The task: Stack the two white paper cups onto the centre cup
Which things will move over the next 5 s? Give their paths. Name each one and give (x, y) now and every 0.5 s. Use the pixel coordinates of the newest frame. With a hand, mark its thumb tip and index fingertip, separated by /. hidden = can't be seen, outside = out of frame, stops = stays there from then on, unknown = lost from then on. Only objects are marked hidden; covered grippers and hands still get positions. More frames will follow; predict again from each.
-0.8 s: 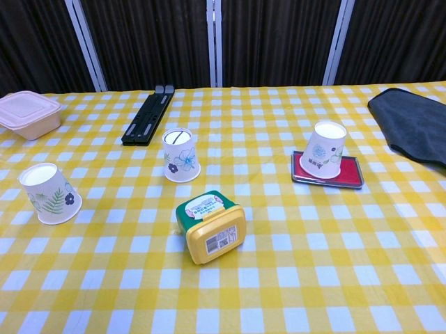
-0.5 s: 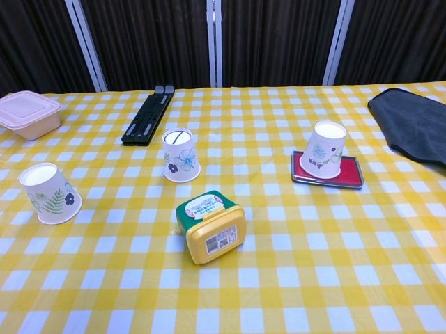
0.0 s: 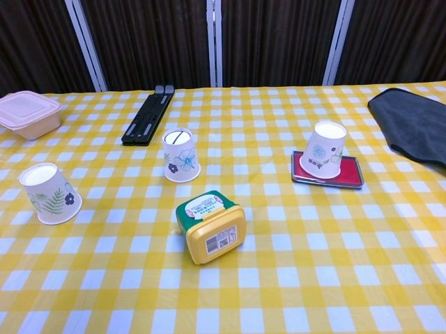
white paper cup with fern print: (51, 194) (51, 194) (51, 195) (50, 197) (65, 157) (137, 99) (167, 118) (179, 150) stops
left robot hand: outside outside outside (33, 194)/(57, 169) (45, 153)/(70, 129) (120, 92)/(141, 67) (154, 111)/(175, 91) (159, 141)/(190, 93) (93, 144)/(120, 76) (27, 144)/(48, 61) outside

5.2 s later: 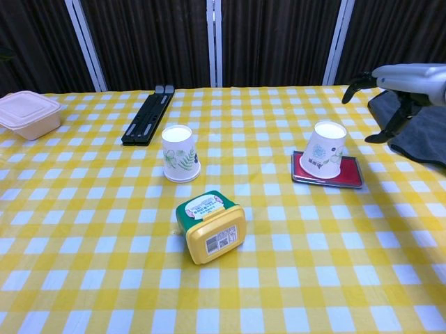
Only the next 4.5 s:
white paper cup with blue emblem: (323, 150) (323, 149) (321, 149) (288, 122) (229, 115) (200, 117) (183, 112) (177, 123) (175, 134) (174, 138)
right robot hand: (365, 140)/(344, 103) (344, 143)/(325, 115) (330, 145)/(317, 122) (297, 118)/(286, 93) (236, 112)/(227, 84) (207, 115)/(202, 86) (191, 111)/(186, 81) (185, 121)/(176, 86) (196, 121)/(184, 70) (212, 111)/(202, 52)

